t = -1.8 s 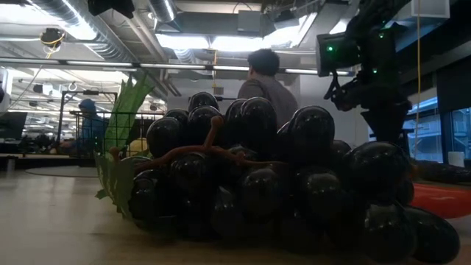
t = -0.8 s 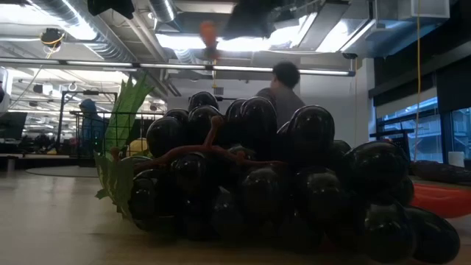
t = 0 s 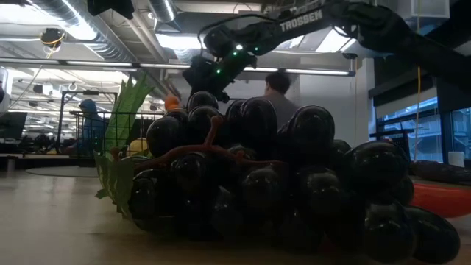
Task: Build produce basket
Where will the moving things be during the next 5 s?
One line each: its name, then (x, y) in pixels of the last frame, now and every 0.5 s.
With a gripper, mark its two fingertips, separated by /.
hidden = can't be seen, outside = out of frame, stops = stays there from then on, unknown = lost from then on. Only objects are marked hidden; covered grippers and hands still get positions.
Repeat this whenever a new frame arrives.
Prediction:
pale yellow pear: (141, 151) (141, 151) (141, 151) (130, 151) (126, 152) stops
robot's left gripper: (133, 17)/(134, 12) (133, 17)/(134, 12) (133, 17)/(134, 12) (130, 19)/(130, 14) (127, 24)/(129, 19) (121, 28)/(124, 24) (115, 31)/(118, 27) (107, 34)/(110, 31) (107, 34)/(110, 30) (107, 21)/(106, 15) outside
robot's right gripper: (187, 110)/(187, 110) (187, 115)/(188, 115) (187, 116)/(189, 116) (185, 107)/(189, 108) (216, 69)/(220, 72) (265, 60)/(269, 61) (272, 41)/(273, 46) (281, 6)/(281, 13) outside outside outside

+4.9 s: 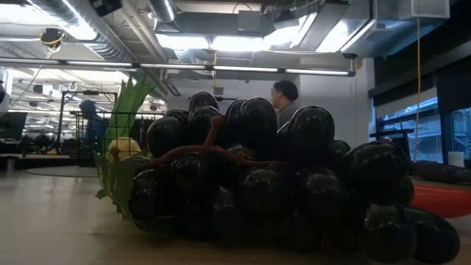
bunch of dark grapes: (274, 183) (274, 183) (274, 183) (274, 183) (274, 183) (273, 183) (264, 182) (224, 178) (184, 173) (151, 59) (150, 54)
robot's left gripper: (119, 2)/outside outside outside (175, 17)/(168, 0) (208, 64)/(198, 49) (215, 86)/(205, 71) (216, 112)/(205, 97) (207, 110)/(201, 99) (181, 83)/(181, 83) (178, 8)/(178, 8) (164, 23)/(164, 23)

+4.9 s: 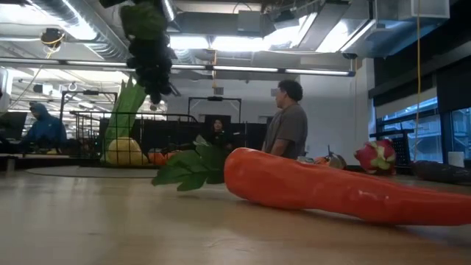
bunch of dark grapes: (149, 50) (154, 70) (151, 82) (158, 109) (176, 129) (181, 139) (178, 143) stops
robot's left gripper: (166, 17)/(166, 17) (161, 43)/(161, 43) (156, 58)/(156, 58) (163, 85)/(163, 85) (183, 106)/(183, 106) (189, 114)/(189, 114) (191, 114)/(194, 115) (193, 102)/(197, 103) (206, 55)/(210, 54) (209, 29)/(213, 24) (202, 9)/(206, 1)
robot's right gripper: outside outside outside outside outside outside outside outside outside (342, 1)/(343, 6) (340, 31)/(342, 35)

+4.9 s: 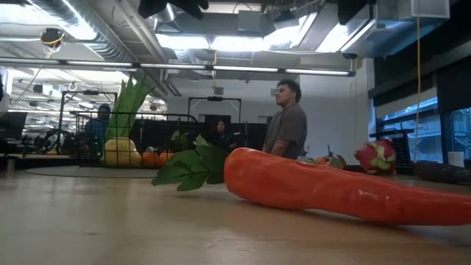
robot's left gripper: (204, 14)/(208, 6) (181, 9)/(185, 1) outside outside outside outside outside outside (31, 33)/(31, 33) (121, 32)/(121, 32) (132, 45)/(132, 45)
robot's right gripper: (339, 21)/(341, 25) (315, 34)/(315, 42) outside/(296, 10) outside/(298, 5) outside outside outside outside outside/(294, 1) outside/(294, 1) outside

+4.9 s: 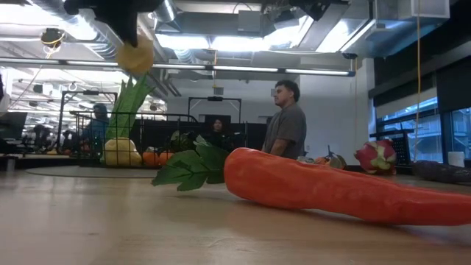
yellow lemon-like fruit: (135, 54) (144, 69) (151, 93) (156, 125) (157, 141) (154, 148) (151, 152) stops
robot's left gripper: (133, 44)/(133, 44) (144, 58)/(144, 58) (150, 81)/(150, 81) (157, 119)/(157, 119) (160, 133)/(161, 133) (157, 132)/(162, 133) (168, 92)/(172, 92) (171, 53)/(172, 49) (146, 15)/(141, 6) (140, 8)/outside (139, 8)/outside
robot's right gripper: outside/(292, 0) outside/(288, 1) outside/(287, 1) outside/(286, 2) outside/(284, 0) outside/(284, 0) outside outside/(310, 7) (288, 26)/(288, 38) (244, 90)/(248, 103) (212, 117)/(217, 130)

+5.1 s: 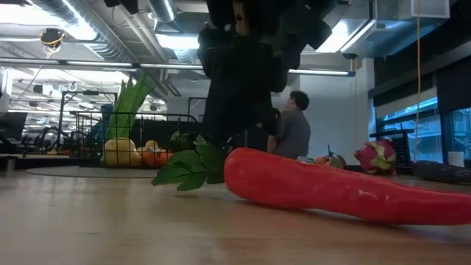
large carrot with green leaves: (321, 187) (313, 186) (304, 184) (296, 183) (286, 182) (286, 182) (286, 182) (287, 180) (288, 174) (285, 170) (241, 128)
robot's left gripper: (139, 8)/outside (138, 9)/outside (138, 9)/outside (136, 11)/(132, 1) (135, 11)/(132, 2) (129, 15)/(125, 5) (121, 7)/outside (121, 7)/outside (122, 7)/outside (121, 8)/outside outside
robot's right gripper: (207, 123)/(213, 136) (204, 133)/(211, 143) (202, 145)/(209, 156) (197, 150)/(201, 158) (191, 145)/(191, 145) (192, 123)/(193, 125) (186, 126)/(193, 141) (185, 149)/(193, 160) (188, 179)/(195, 187) (194, 183)/(194, 183) (182, 94)/(182, 94)

